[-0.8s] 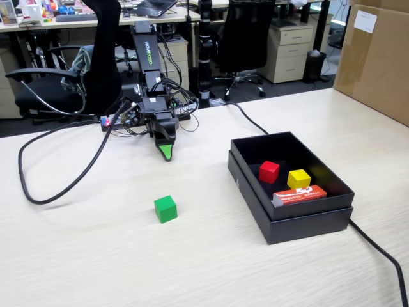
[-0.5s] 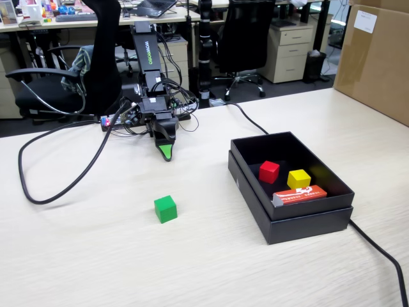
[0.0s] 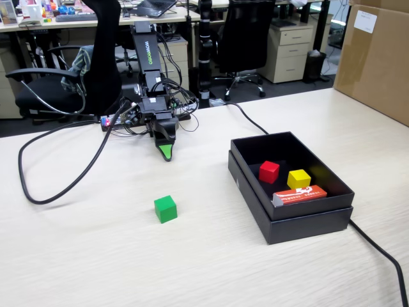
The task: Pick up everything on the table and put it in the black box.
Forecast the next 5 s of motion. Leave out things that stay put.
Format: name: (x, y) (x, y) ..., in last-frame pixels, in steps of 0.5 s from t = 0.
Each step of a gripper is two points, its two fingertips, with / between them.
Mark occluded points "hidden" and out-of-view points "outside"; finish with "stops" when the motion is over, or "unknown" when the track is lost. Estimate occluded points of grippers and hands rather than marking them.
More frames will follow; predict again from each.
green cube: (166, 209) (166, 209) (166, 209) (166, 209) (166, 209) (166, 209) (166, 209) (166, 201) (254, 129) (263, 163) (266, 178)
black robot gripper: (168, 160)/(172, 142) (168, 160)/(172, 142) (168, 160)/(172, 142) (163, 152)/(166, 147) (159, 145)/(159, 152) (160, 171)/(163, 182) (163, 205)/(169, 217) (164, 203)/(169, 215) (251, 131)/(267, 135) (260, 165)/(274, 171) (263, 180)/(277, 186)

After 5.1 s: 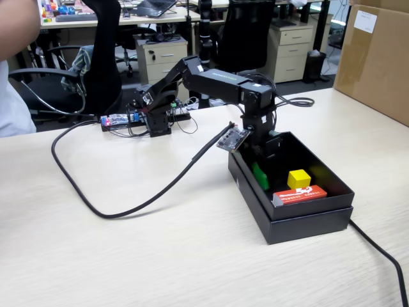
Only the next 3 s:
black robot gripper: (263, 182)/(277, 188) (253, 128)/(281, 113) (203, 132)/(215, 117) (170, 142)/(172, 131) (166, 158)/(168, 145) (167, 161)/(171, 143) (167, 161)/(171, 143)

